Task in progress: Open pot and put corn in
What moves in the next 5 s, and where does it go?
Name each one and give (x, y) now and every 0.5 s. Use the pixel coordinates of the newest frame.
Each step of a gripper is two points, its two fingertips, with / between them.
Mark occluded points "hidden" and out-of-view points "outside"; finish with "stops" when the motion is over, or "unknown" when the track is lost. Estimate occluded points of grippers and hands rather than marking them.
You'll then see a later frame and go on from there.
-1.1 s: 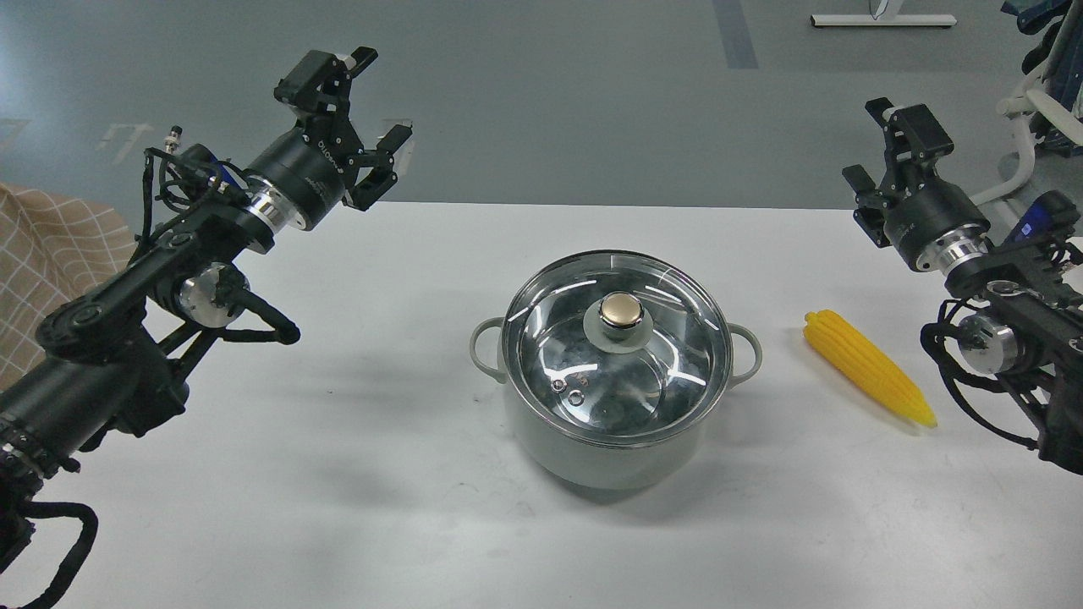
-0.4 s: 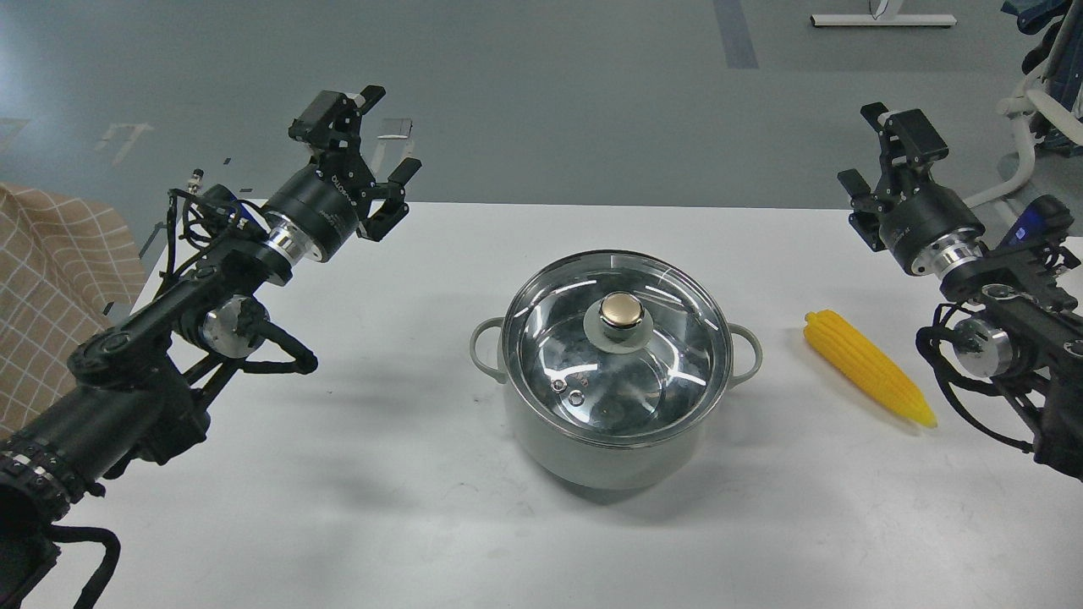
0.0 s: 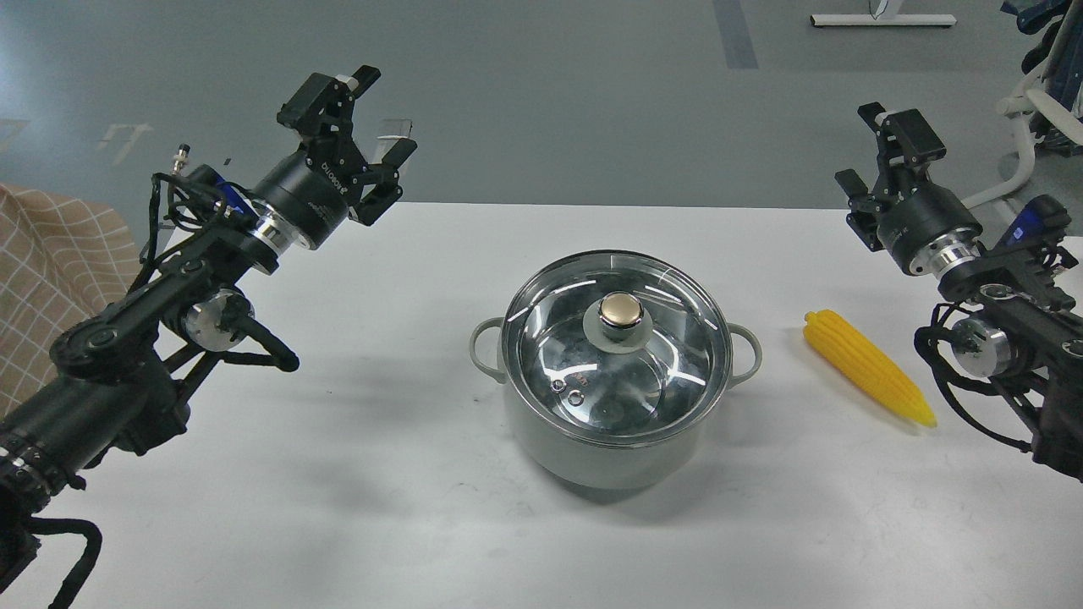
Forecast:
glass pot lid with brass knob: (616, 347) (616, 347) (616, 347) (616, 347) (616, 347) (572, 303) (524, 255) (389, 235) (277, 315) (243, 379) (245, 389)
robot's left gripper: (367, 77)/(405, 143) (518, 74)/(507, 111) (601, 239)/(562, 190) (614, 326)/(583, 260) (633, 333)/(603, 276) (628, 318)/(623, 310) (633, 263)/(633, 263) (390, 190)/(390, 190) (246, 288)/(246, 288) (239, 353)/(228, 347) (250, 378)/(213, 357)
robot's right gripper: (870, 109)/(844, 170) (875, 115)/(850, 176) (878, 125)/(853, 185) (879, 130)/(855, 190) (879, 133)/(855, 193) (881, 134)/(857, 194) (880, 136)/(856, 196) (887, 135)/(862, 195) (896, 141)/(872, 201) (896, 143)/(873, 203) (903, 147)/(879, 207)

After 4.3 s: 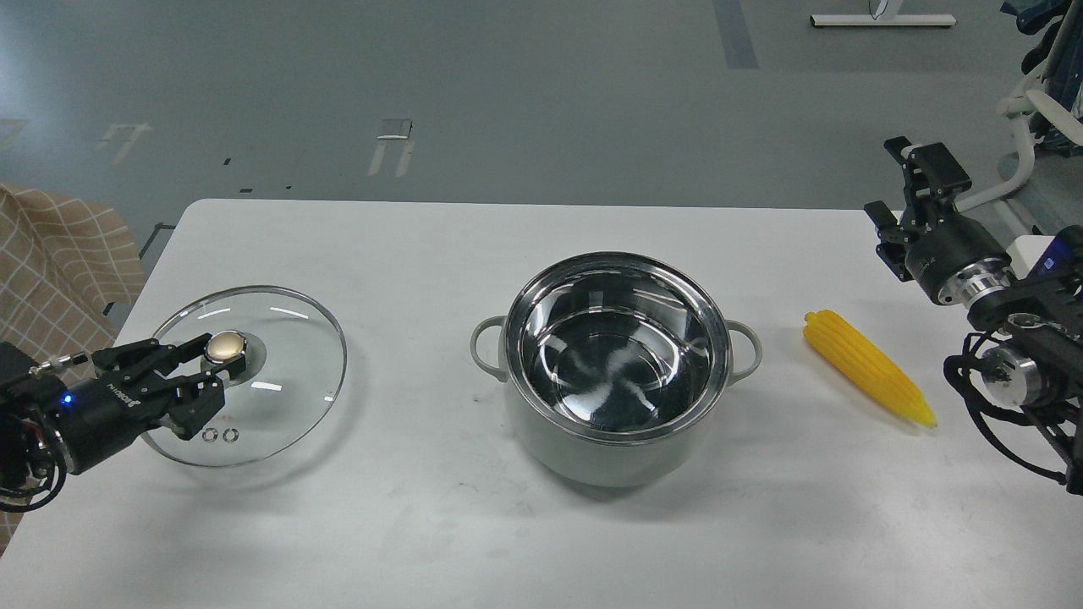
glass pot lid with brass knob: (242, 376) (245, 386) (247, 396) stops
yellow corn cob: (868, 367) (868, 367) (868, 367) (868, 367) (868, 368) (865, 372) (866, 295) (745, 265) (658, 301) (637, 330) (616, 359)
robot's left gripper: (231, 345)/(230, 345) (245, 373)/(219, 359) (251, 379)/(206, 355) (195, 159)/(154, 167) outside/(204, 20) outside outside/(212, 0) outside/(217, 2) outside/(224, 6) outside/(237, 15) outside/(290, 19)
robot's right gripper: (896, 143)/(872, 203) (901, 147)/(878, 206) (904, 146)/(881, 206) (900, 200)/(935, 233) (867, 341)/(921, 326) (848, 360)/(859, 355) (856, 290)/(856, 290) (742, 247)/(743, 246) (611, 318)/(632, 293) (611, 329)/(650, 289) (676, 76)/(718, 99)

